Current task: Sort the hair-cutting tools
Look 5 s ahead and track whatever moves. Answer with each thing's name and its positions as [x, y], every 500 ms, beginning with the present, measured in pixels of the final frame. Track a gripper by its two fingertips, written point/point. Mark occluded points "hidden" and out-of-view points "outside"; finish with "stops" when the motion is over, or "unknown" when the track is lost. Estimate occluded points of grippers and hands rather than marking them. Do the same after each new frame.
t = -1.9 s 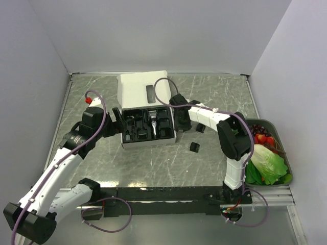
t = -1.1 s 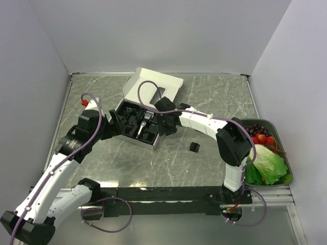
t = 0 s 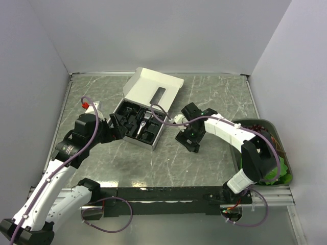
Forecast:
black clipper comb guard: [195, 147] [195, 147] [195, 147] [195, 147] [191, 146] [173, 134] hidden hidden hidden hidden hidden
robot's right gripper: [190, 151]/[197, 139] [191, 152]/[197, 141] [191, 153]/[196, 142] [192, 150]/[195, 143] [190, 151]/[194, 144] [168, 133]/[172, 125] [154, 130]/[159, 123] [149, 127]/[154, 120] [149, 129]/[154, 122] stops

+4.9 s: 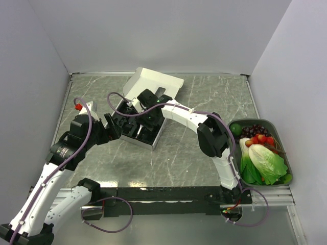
robot's right gripper: [148, 130]/[154, 121] [148, 126]/[153, 119] [151, 122]/[151, 121] [154, 128]/[154, 127] [153, 125]/[154, 124] [166, 115]/[167, 114] [157, 121]/[158, 121] [152, 126]/[153, 125] [151, 126]/[152, 126] [151, 125]/[151, 125] [161, 111]/[163, 110]

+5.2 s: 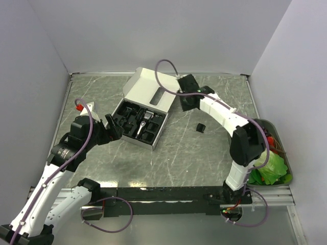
black clipper comb guard: [201, 128] [201, 128] [201, 128] [201, 128] [200, 129] [195, 127] [187, 124] [178, 121] [163, 119] hidden hidden
robot's left gripper: [106, 134]/[123, 129] [108, 135]/[124, 131] [110, 138]/[126, 134] [111, 139]/[127, 135] [112, 138]/[128, 135] [112, 138]/[127, 135] [111, 139]/[127, 135] [108, 140]/[124, 136] [107, 139]/[123, 135] stops
robot's right gripper: [184, 109]/[189, 107] [195, 124]/[207, 115] [194, 135]/[202, 125] [197, 131]/[206, 121] [197, 134]/[205, 124] [197, 134]/[202, 127] [191, 136]/[196, 129] [175, 122]/[180, 114] [161, 121]/[166, 114] [156, 120]/[162, 113] [156, 122]/[160, 115]

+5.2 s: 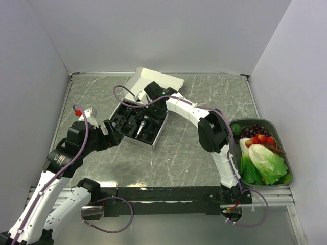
robot's left gripper: [106, 140]/[122, 135] [106, 140]/[122, 135] [106, 139]/[122, 135] [106, 139]/[122, 134] [106, 139]/[122, 135] [106, 140]/[122, 135] [105, 139]/[122, 135] [104, 133]/[121, 129] [101, 112]/[102, 112] [95, 110]/[95, 110] [108, 111]/[108, 111]
robot's right gripper: [155, 123]/[161, 114] [155, 123]/[161, 114] [153, 121]/[155, 118] [154, 121]/[154, 121] [154, 117]/[154, 117] [154, 119]/[154, 119] [154, 117]/[154, 117] [159, 102]/[159, 102] [177, 116]/[177, 116] [180, 131]/[180, 131] [171, 135]/[171, 135]

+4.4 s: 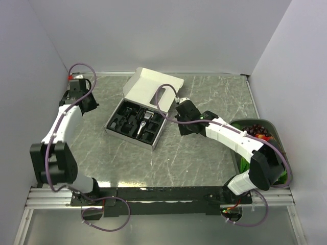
white hair clipper box with black tray: [145, 108] [145, 109] [146, 109] [150, 112] [156, 116] [158, 118] [158, 118] [158, 118] [159, 115] [160, 117] [161, 125]
black clipper comb guard: [152, 127] [153, 127] [157, 126] [167, 127] [173, 132] [176, 131] [176, 131] stops
black clipper comb guard: [157, 119] [158, 118] [160, 118] [167, 118] [173, 122] [175, 122] [175, 121] [175, 121] [175, 121] stops
robot's left gripper: [94, 106]/[94, 106] [106, 112]/[106, 112] [116, 123]/[116, 123] [124, 130]/[124, 130] [130, 137]/[130, 137] [129, 128]/[129, 128] [118, 121]/[118, 121] [126, 108]/[126, 108] [140, 111]/[140, 111] [139, 102]/[139, 102] [139, 107]/[139, 107]
robot's right gripper: [183, 130]/[183, 130] [174, 133]/[174, 133] [167, 130]/[167, 130] [177, 132]/[177, 132] [185, 136]/[185, 136] [196, 123]/[196, 123] [198, 116]/[198, 116] [185, 103]/[185, 103] [176, 102]/[176, 102] [176, 103]/[176, 103] [180, 104]/[180, 104]

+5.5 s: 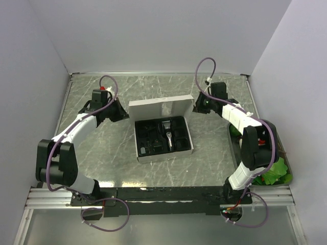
white hair clipper box with black tray: [162, 128] [162, 128] [161, 125] [161, 121] [160, 117] [160, 120] [160, 120] [160, 115] [161, 121] [162, 128] [162, 129]
robot's left gripper: [129, 116]/[129, 116] [128, 119]/[128, 119] [136, 127]/[136, 127] [134, 132]/[134, 132] [122, 125]/[122, 125] [125, 109]/[125, 109] [133, 111]/[133, 111] [138, 108]/[138, 108] [137, 100]/[137, 100] [136, 110]/[136, 110] [130, 117]/[130, 117]
robot's right gripper: [191, 110]/[191, 110] [191, 113]/[191, 113] [187, 119]/[187, 119] [188, 122]/[188, 122] [194, 112]/[194, 112] [188, 101]/[188, 101] [182, 106]/[182, 106] [178, 106]/[178, 106] [181, 99]/[181, 99] [187, 106]/[187, 106] [192, 110]/[192, 110]

